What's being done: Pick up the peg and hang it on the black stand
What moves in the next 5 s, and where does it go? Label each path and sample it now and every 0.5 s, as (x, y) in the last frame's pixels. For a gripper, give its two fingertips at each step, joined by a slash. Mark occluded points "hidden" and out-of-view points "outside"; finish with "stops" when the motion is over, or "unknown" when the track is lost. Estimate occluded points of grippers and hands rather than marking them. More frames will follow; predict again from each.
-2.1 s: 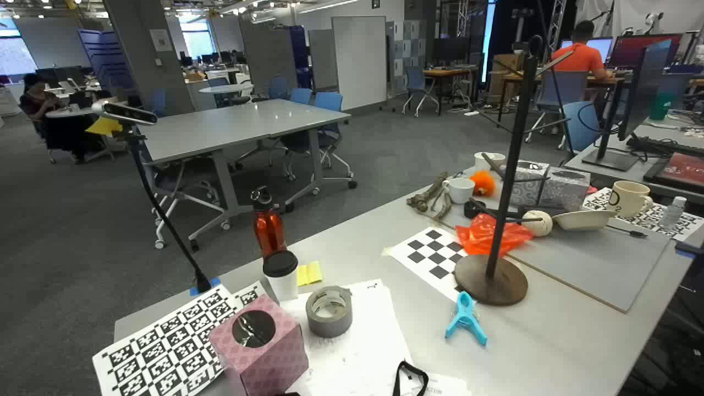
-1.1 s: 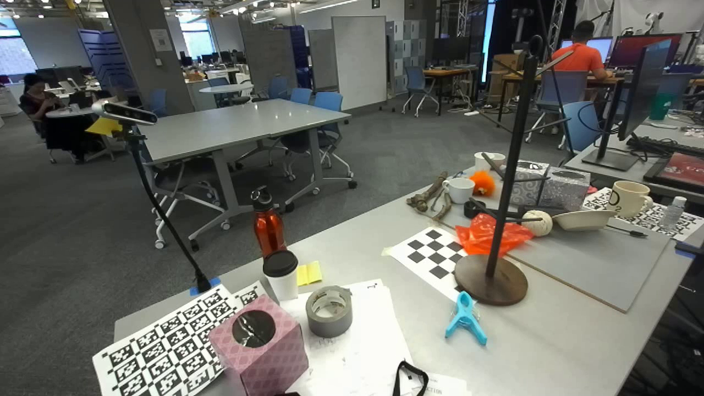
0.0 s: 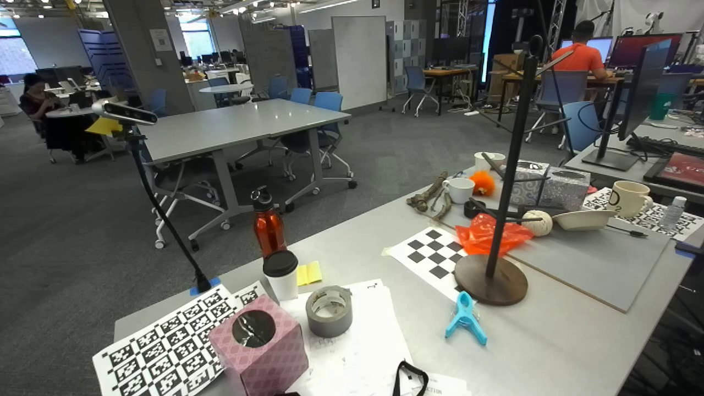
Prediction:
gripper: outside outside outside/(694, 261) (697, 240)/(666, 270) (624, 262)/(573, 278) (580, 264)/(529, 272) (576, 266)/(525, 274) (574, 276)/(520, 279) (551, 299)/(498, 295) (524, 300)/(476, 295) (501, 300)/(457, 295)

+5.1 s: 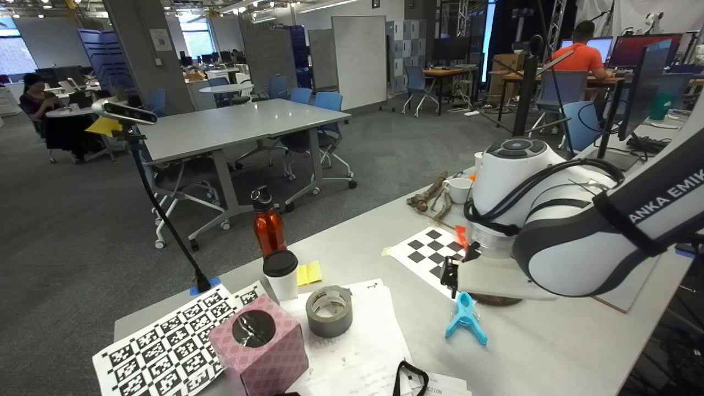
blue plastic peg: (466, 318) (466, 318) (466, 318) (466, 318) (466, 318) (464, 316) (460, 312) (456, 301) (451, 279) (449, 253) (455, 229)
gripper: (500, 300)/(456, 295) (500, 304)/(456, 299) (490, 317)/(446, 310) (486, 315)/(444, 307) (483, 319)/(442, 312) (479, 320)/(441, 314) (468, 316)/(442, 311) (463, 304)/(437, 300) (457, 284)/(431, 279) (454, 255)/(427, 251) (459, 229)/(432, 225)

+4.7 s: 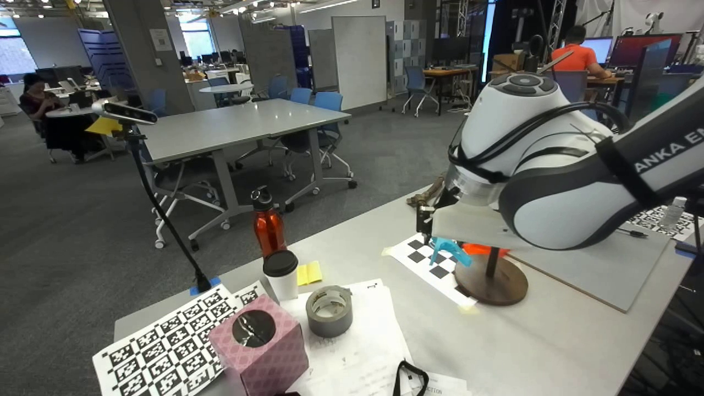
blue plastic peg: (450, 243) (457, 222) (477, 215) (505, 213) (514, 213) (524, 219) (537, 227) (538, 224) (544, 228) (552, 219) (571, 219)
gripper: (455, 246)/(428, 242) (463, 223)/(436, 219) (481, 215)/(453, 212) (510, 211)/(481, 210) (517, 210)/(488, 209) (523, 214)/(494, 215) (543, 224)/(515, 227) (540, 217)/(515, 224) (547, 223)/(523, 231) (551, 215)/(529, 226) (575, 203)/(557, 219)

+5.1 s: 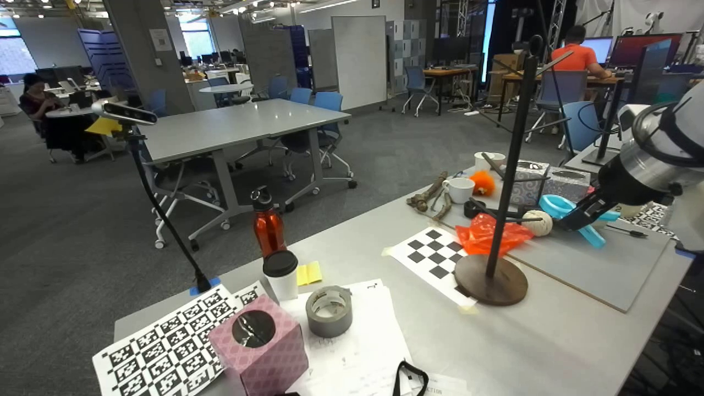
blue plastic peg: (576, 219) (586, 233) (584, 236) (584, 237) (586, 238) (588, 233) (591, 239) (591, 241) (591, 241) (591, 241) (581, 235)
gripper: (580, 209)/(562, 225) (591, 225)/(573, 242) (589, 228)/(571, 245) (589, 228)/(571, 246) (589, 228)/(574, 249) (590, 220)/(578, 242) (593, 228)/(581, 250) (593, 228)/(581, 251) (593, 228)/(581, 251) (593, 228)/(581, 251) (586, 223)/(574, 246)

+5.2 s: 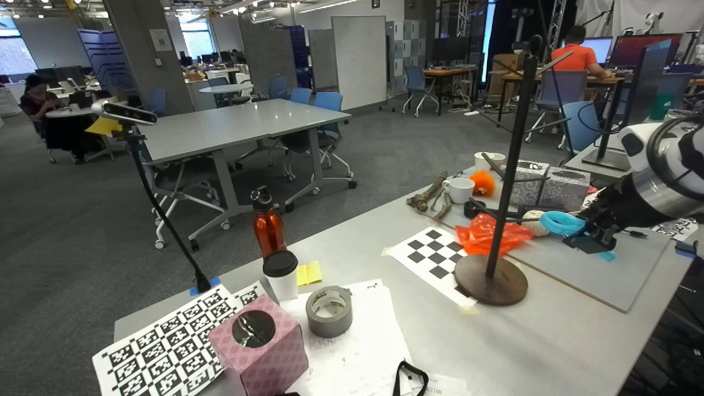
blue plastic peg: (577, 232) (577, 229) (577, 229) (576, 230) (576, 231) (576, 232) (572, 231) (566, 230) (560, 229) stops
gripper: (580, 220)/(568, 243) (580, 215)/(569, 239) (583, 215)/(571, 238) (580, 217)/(568, 240) (580, 217)/(568, 240) (580, 218)/(568, 241) (578, 221)/(566, 244) (569, 218)/(557, 241) stops

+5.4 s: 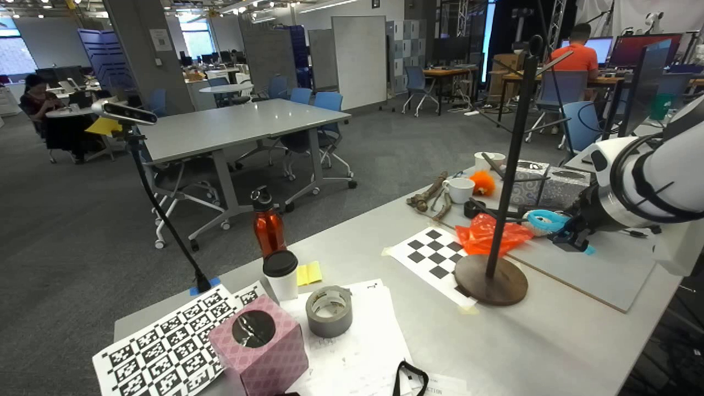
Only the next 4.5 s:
blue plastic peg: (560, 229) (553, 228) (543, 228) (539, 231) (537, 232) (536, 233) (534, 234) (532, 237) stops
gripper: (565, 216)/(553, 238) (558, 214)/(546, 237) (547, 216)/(536, 238) (548, 214)/(533, 245) (547, 218)/(531, 252) (546, 218)/(531, 253) (542, 215)/(527, 249) (540, 215)/(525, 250) (539, 213)/(524, 248) (538, 201)/(522, 235)

